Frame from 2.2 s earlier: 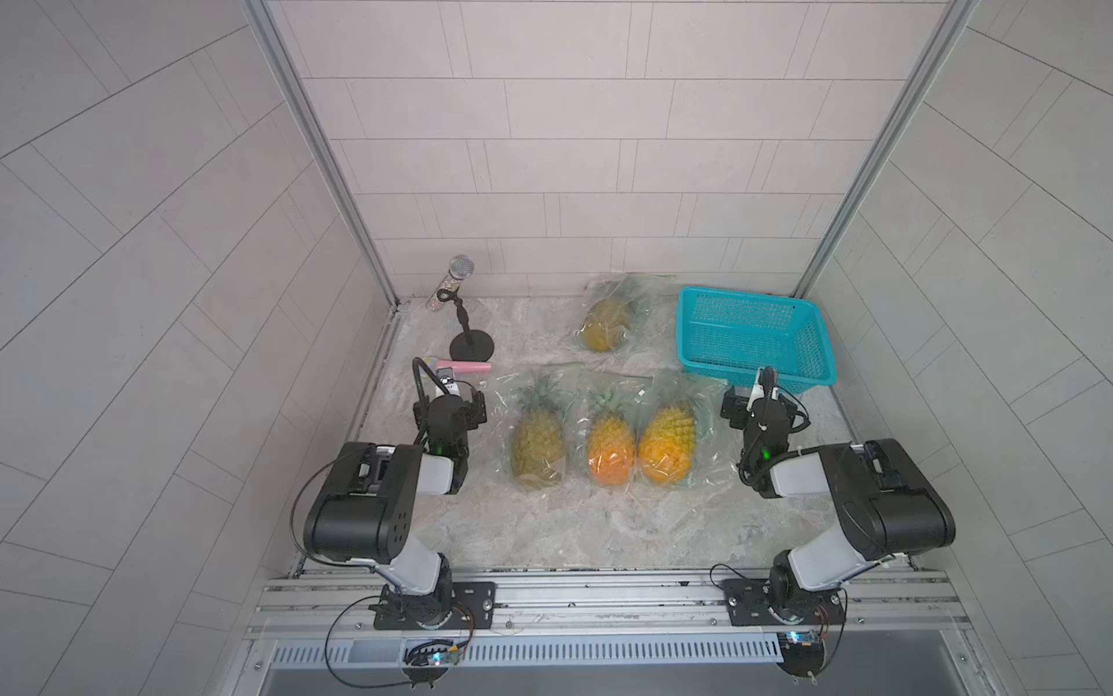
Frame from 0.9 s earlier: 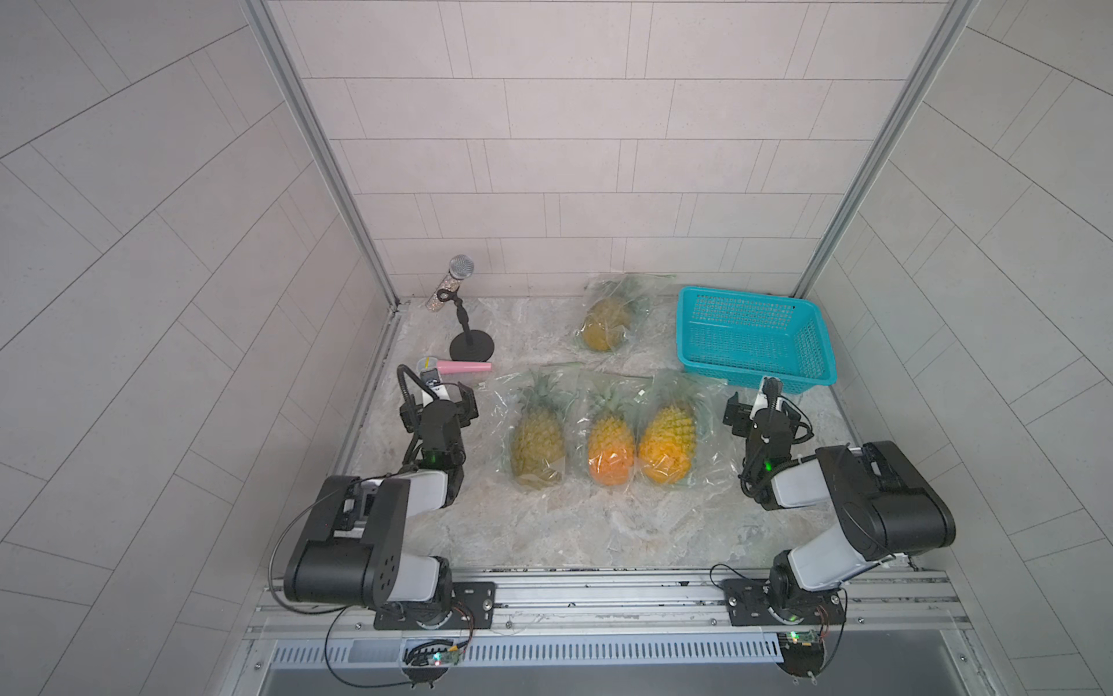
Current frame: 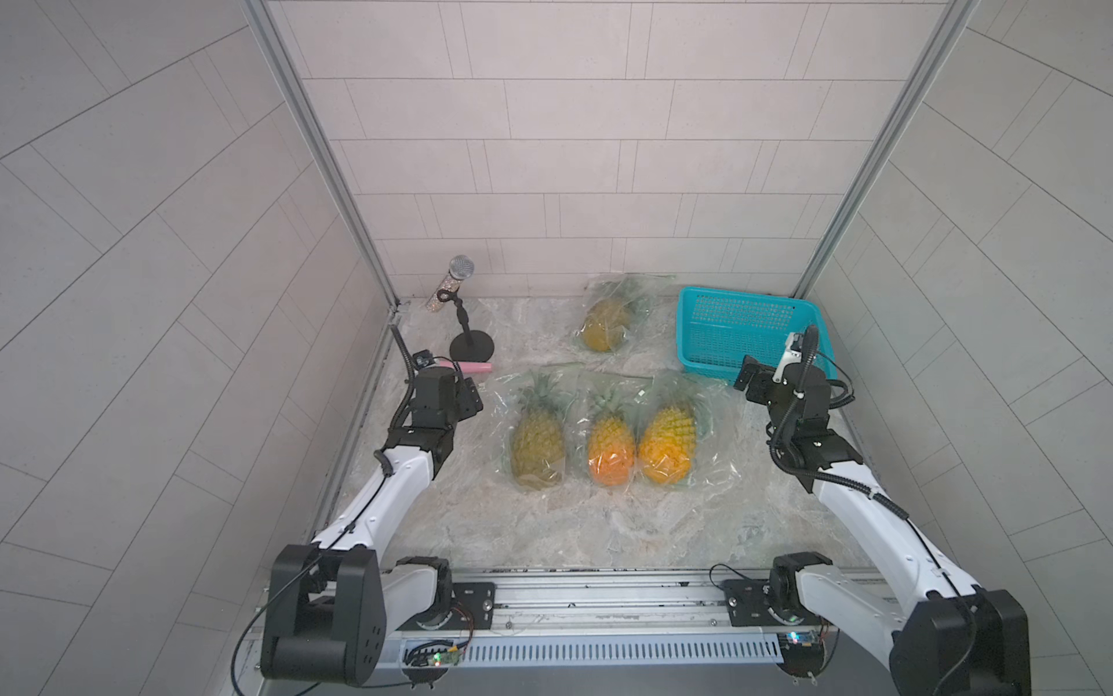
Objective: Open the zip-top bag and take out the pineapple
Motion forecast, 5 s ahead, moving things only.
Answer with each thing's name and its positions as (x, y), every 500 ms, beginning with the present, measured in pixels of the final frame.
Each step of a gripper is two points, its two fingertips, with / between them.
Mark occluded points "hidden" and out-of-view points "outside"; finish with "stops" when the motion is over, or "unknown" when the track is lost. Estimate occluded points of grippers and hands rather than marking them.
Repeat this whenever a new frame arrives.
green pineapple in zip-top bag: (537, 432) (537, 431) (536, 430) (533, 427) (527, 419) (551, 418) stops
left gripper: (443, 381)/(475, 383) (457, 381)/(483, 387) (472, 381)/(492, 391) (490, 377)/(504, 387) (517, 367)/(520, 371) (535, 376)/(536, 379) (544, 382)/(544, 385) (547, 385)/(547, 389) (548, 388)/(548, 391) (530, 382)/(530, 385) (504, 370)/(509, 376)
right gripper: (739, 367)/(765, 364) (720, 380)/(738, 372) (702, 393)/(710, 381) (683, 400)/(682, 385) (664, 400)/(654, 381) (638, 394)/(644, 372) (621, 389)/(632, 369) (611, 387)/(620, 370) (609, 384)/(614, 373) (606, 379)/(606, 375) (598, 381)/(598, 378)

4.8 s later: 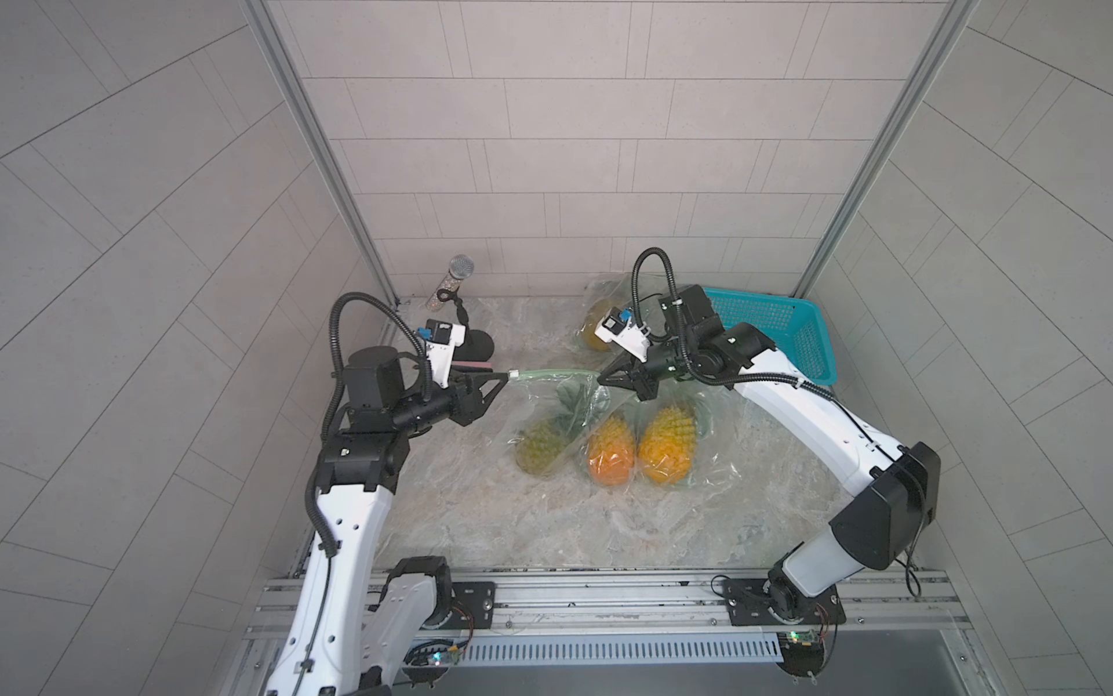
right gripper: (598, 381)/(598, 378) (596, 381)/(596, 378) (596, 380)/(596, 377) (595, 379)/(595, 376) (580, 380)/(582, 364) (557, 383)/(559, 357) (536, 388)/(535, 360) (531, 390)/(529, 364) (525, 386)/(523, 373) (523, 386)/(523, 383) (527, 385)/(527, 381)

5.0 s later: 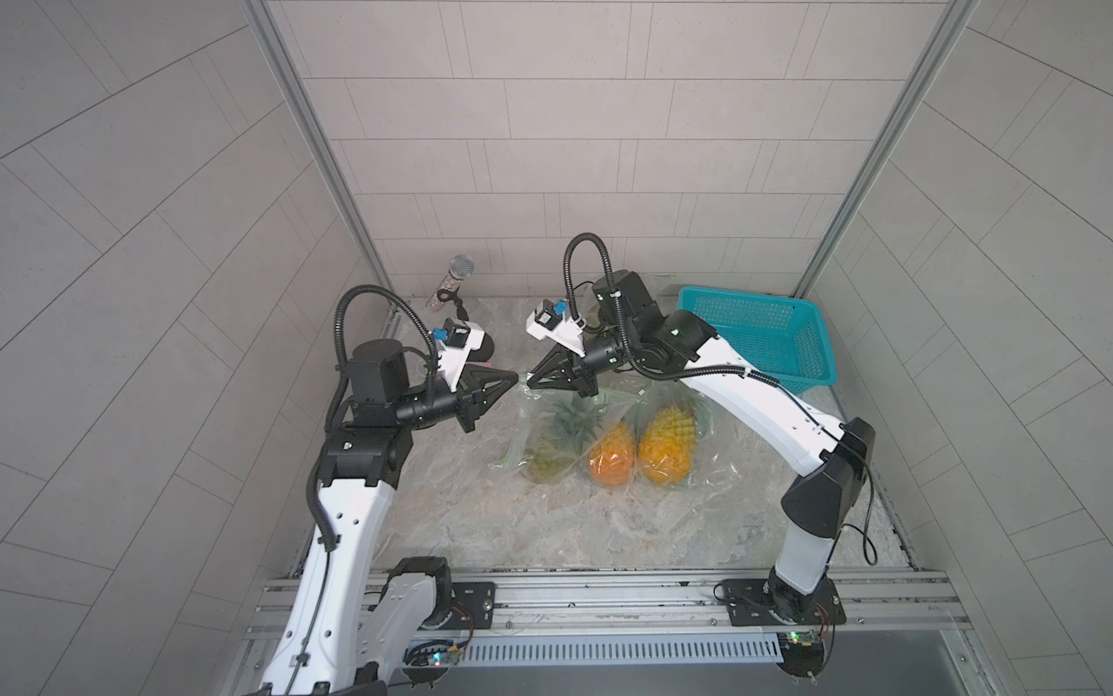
left gripper: (518, 374)/(518, 378) (517, 372)/(517, 376) (496, 355)/(496, 358) (498, 350)/(510, 360) (508, 357)/(523, 372) (523, 365)/(532, 374) stops
right gripper: (527, 385)/(527, 381) (544, 385)/(544, 381) (582, 380)/(582, 377) (585, 382)/(585, 378) (570, 386)/(570, 383) (563, 388)/(563, 385) stops

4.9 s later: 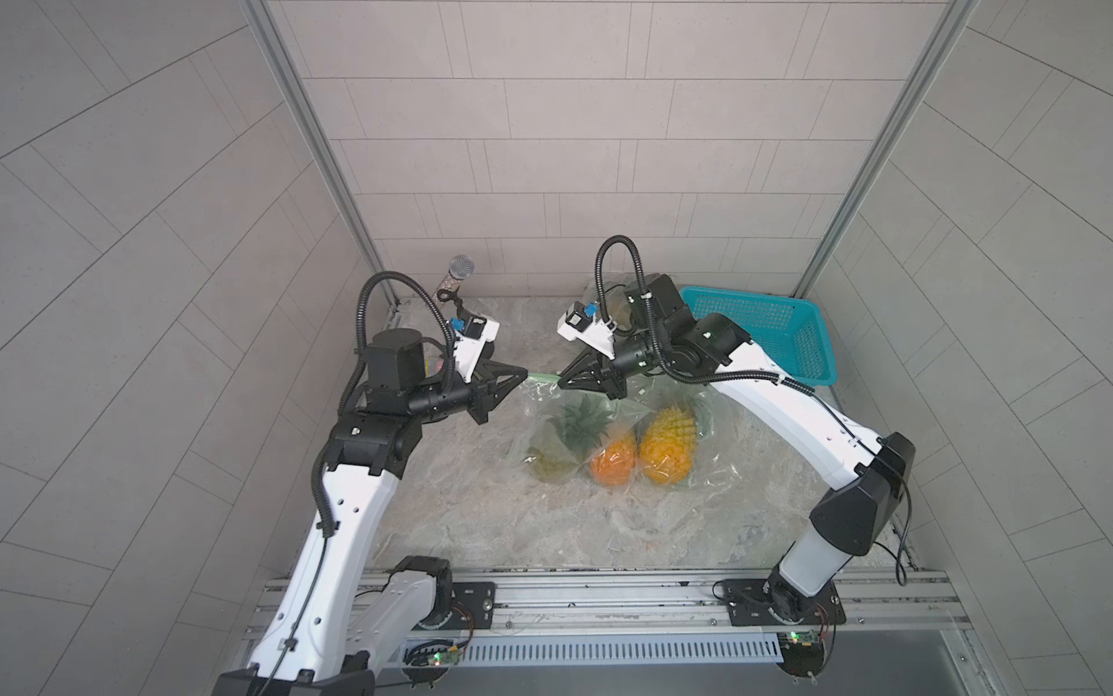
left gripper: (529, 371)/(529, 374) (527, 369)/(527, 372) (525, 367)/(525, 371) (512, 353)/(513, 356) (506, 348)/(523, 358) (532, 364)/(550, 378) (548, 372)/(548, 376) (546, 371)/(546, 374) stops
right gripper: (556, 386)/(556, 383) (558, 383)/(558, 379) (565, 381)/(565, 378) (590, 383)/(590, 380) (600, 385)/(600, 381) (579, 388)/(579, 385) stops

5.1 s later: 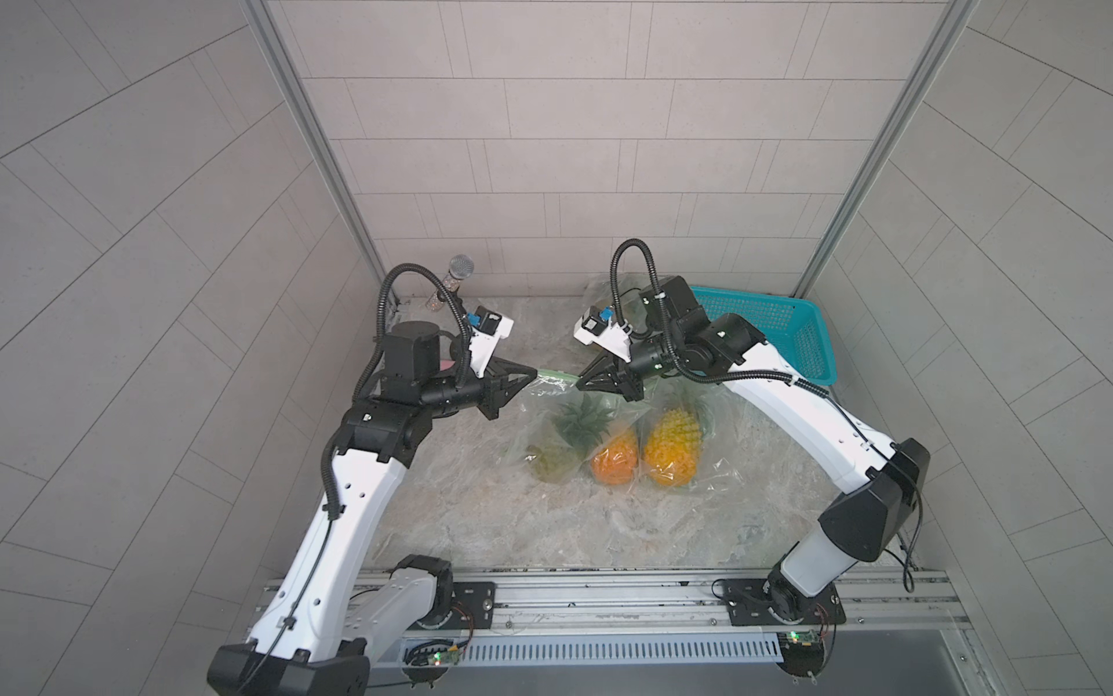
left gripper: (537, 371)/(537, 374) (530, 371)/(530, 374) (522, 365)/(523, 370) (506, 355)/(517, 362) (508, 352)/(532, 367) (528, 365)/(555, 383) (543, 372)/(547, 376) (544, 377)/(544, 381) (544, 381)/(544, 384) (541, 380)/(541, 384) (534, 376)/(534, 380)
right gripper: (576, 386)/(576, 383) (591, 388)/(591, 385) (607, 391)/(607, 388) (622, 397)/(622, 393) (623, 401)/(623, 398) (608, 400)/(608, 396) (602, 397)/(602, 393) (605, 392)/(605, 388) (608, 396)/(608, 393) (619, 396)/(619, 393) (634, 395)/(634, 392)

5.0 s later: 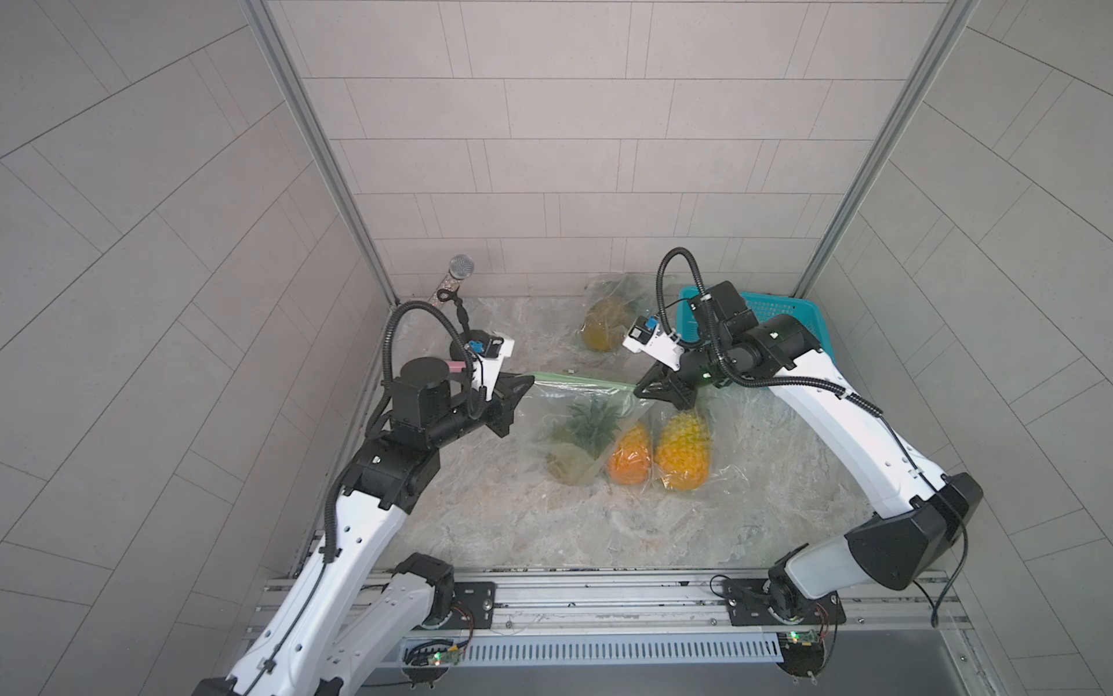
left gripper: (534, 376)/(534, 379) (530, 374)/(530, 378) (543, 379)/(543, 383) (545, 380)/(545, 383) (550, 383)/(550, 386) (552, 382)/(552, 385) (552, 381)/(552, 384) (548, 374)/(548, 377) (540, 365)/(540, 368) (551, 373)/(551, 376) (558, 383)/(558, 386)
right gripper: (635, 395)/(635, 391) (651, 396)/(651, 392) (652, 405)/(652, 401) (644, 397)/(648, 381) (609, 398)/(611, 385) (614, 396)/(622, 366) (620, 395)/(625, 371) (619, 398)/(621, 393) (613, 411)/(613, 407) (608, 411)/(608, 407) (602, 409)/(603, 405)

